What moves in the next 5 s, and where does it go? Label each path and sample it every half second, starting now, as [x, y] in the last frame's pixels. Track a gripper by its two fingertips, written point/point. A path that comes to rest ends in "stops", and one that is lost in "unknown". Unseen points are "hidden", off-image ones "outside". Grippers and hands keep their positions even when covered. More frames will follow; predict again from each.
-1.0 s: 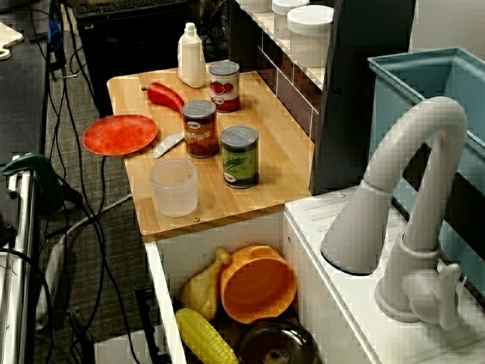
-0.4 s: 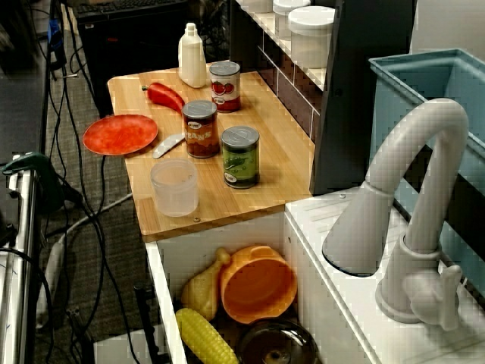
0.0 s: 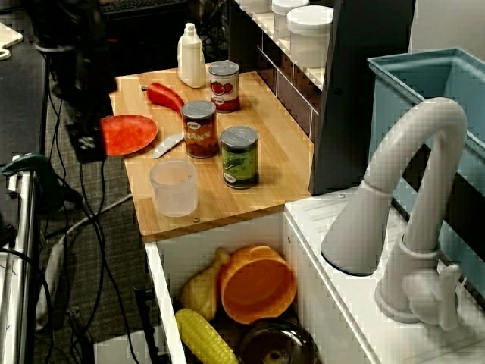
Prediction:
clear plastic cup: [175, 187] [175, 187] [175, 187] [175, 187] [175, 187] [175, 187] [175, 187] [175, 187] [172, 178] [169, 151] [163, 93]
black robot gripper: [92, 159]/[86, 121] [150, 175]/[138, 134] [182, 175]/[168, 133] [182, 173]/[168, 131] [161, 182]/[149, 140] [174, 191]/[159, 150] [181, 196]/[167, 155] [183, 207]/[168, 167] [179, 199]/[172, 184] [177, 166]/[171, 154] [170, 103]/[165, 92]

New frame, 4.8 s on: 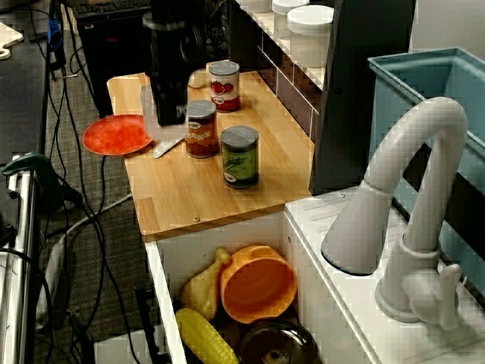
clear plastic cup: [164, 112] [160, 64] [173, 30] [194, 13] [200, 5] [207, 1] [222, 0] [236, 0] [244, 0] [253, 1] [255, 2]
black robot gripper: [172, 124]/[167, 112] [167, 72]/[162, 62] [180, 37]/[174, 28] [202, 19]/[196, 11] [207, 11]/[201, 3] outside outside outside outside [260, 2]/[254, 0] [261, 4]/[255, 0]

